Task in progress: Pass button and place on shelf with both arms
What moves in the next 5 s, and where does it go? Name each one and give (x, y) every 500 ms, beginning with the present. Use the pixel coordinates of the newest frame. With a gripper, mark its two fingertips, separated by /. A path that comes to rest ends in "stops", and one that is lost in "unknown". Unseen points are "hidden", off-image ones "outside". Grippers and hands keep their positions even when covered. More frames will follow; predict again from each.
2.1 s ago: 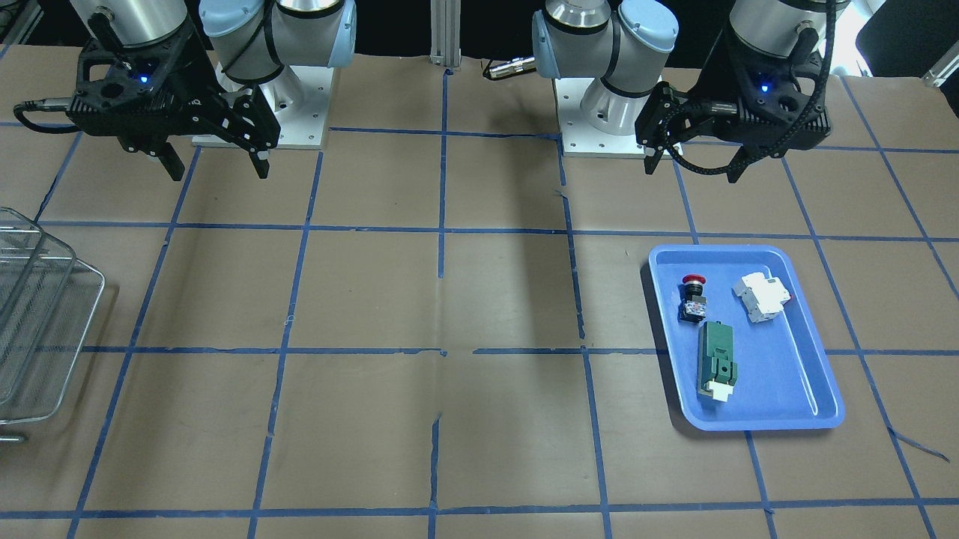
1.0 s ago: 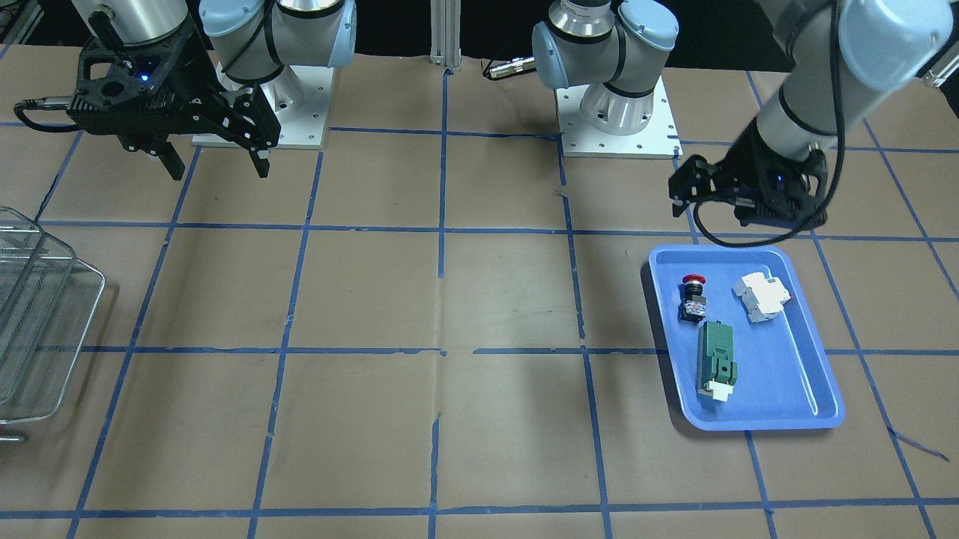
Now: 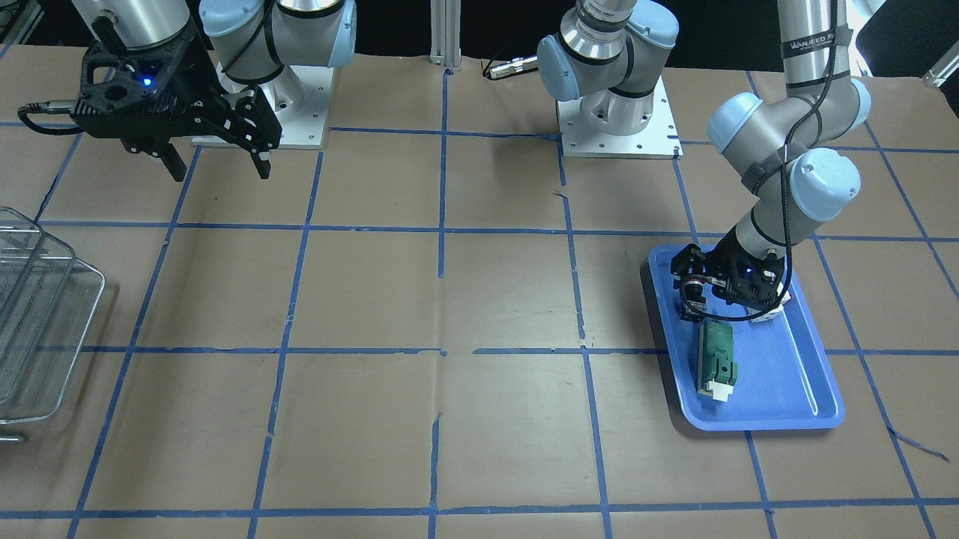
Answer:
red-capped push button: (692, 296) (692, 296) (692, 296) (692, 296) (696, 293) (655, 265) (580, 220) (503, 189) (461, 174) (450, 165) (445, 166)
robot's left gripper: (721, 303)/(674, 288) (712, 303)/(670, 288) (700, 301)/(673, 292) (698, 299)/(681, 293) (704, 294)/(686, 288) (705, 267)/(687, 259) (612, 232)/(596, 216) (510, 203)/(500, 183) (470, 188)/(465, 168) (456, 179)/(452, 160) (464, 186)/(461, 167)
robot's right gripper: (263, 175)/(186, 177) (263, 175)/(186, 176) (264, 175)/(187, 176) (263, 175)/(186, 177) (263, 175)/(186, 177) (263, 175)/(186, 177) (253, 175)/(174, 176) (154, 165)/(68, 156) (63, 163)/outside (111, 154)/(56, 167) (203, 114)/(180, 149)

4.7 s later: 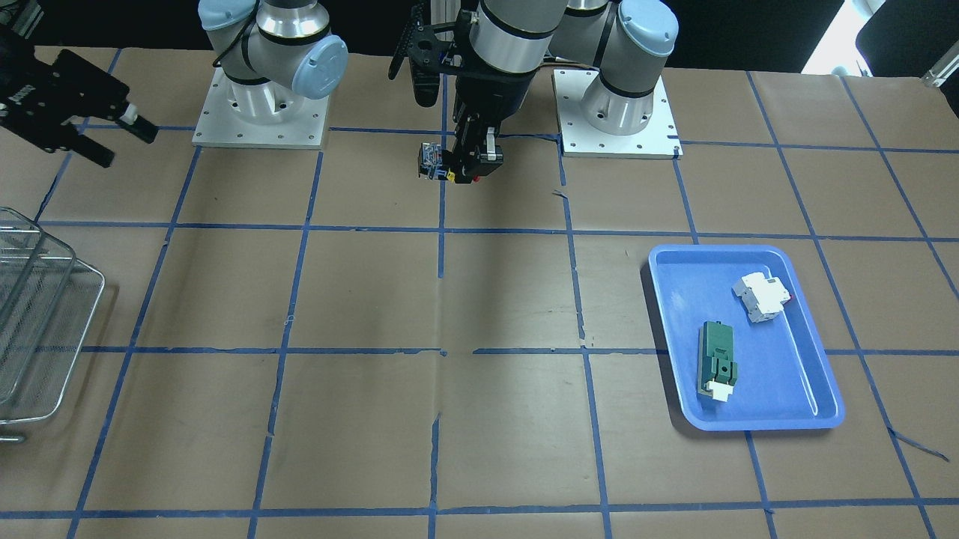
robot's right gripper: (153, 138)/(111, 160) (234, 108)/(223, 150) (280, 111)/(278, 162) (304, 120)/(305, 171) (328, 120)/(328, 169) (357, 136)/(359, 181) (382, 148)/(383, 193) (402, 154)/(401, 196) (416, 159)/(414, 197) (423, 160)/(421, 194) (432, 168)/(431, 185)

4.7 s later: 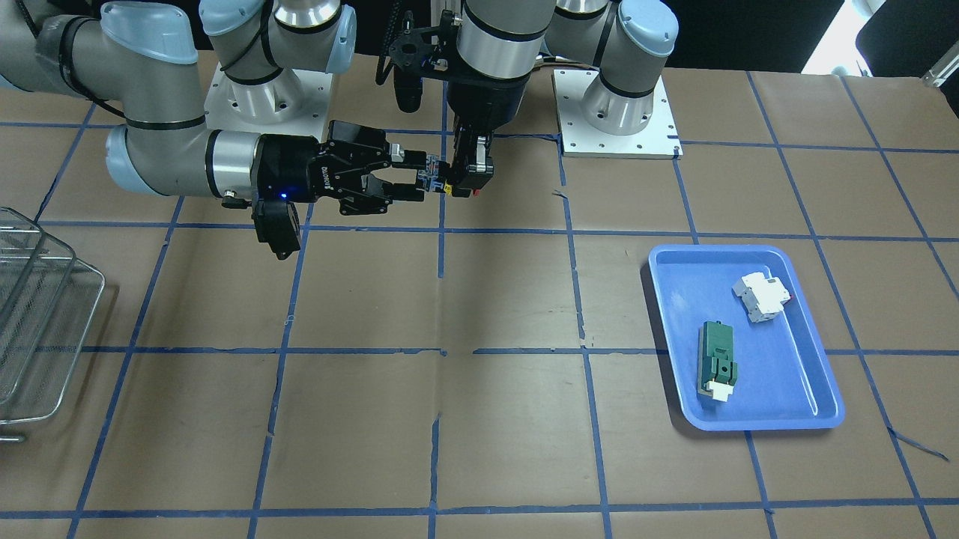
red-capped push button: (445, 175) (445, 175) (445, 175) (438, 169) (407, 164) (254, 201) (100, 238) (3, 262) hidden hidden hidden
robot's left gripper: (459, 193)/(457, 174) (460, 195)/(458, 174) (465, 204)/(461, 165) (513, 199)/(500, 143) (629, 184)/(594, 127) (724, 149)/(669, 103) (727, 127)/(657, 105) (666, 118)/(594, 108) (681, 143)/(608, 137) (705, 151)/(632, 147) (704, 166)/(634, 163)
robot's right gripper: (428, 163)/(426, 190) (432, 169)/(431, 185) (430, 174)/(429, 190) (423, 162)/(419, 179) (370, 186)/(357, 198) (275, 227)/(253, 232) (83, 249)/(55, 247) outside outside outside outside

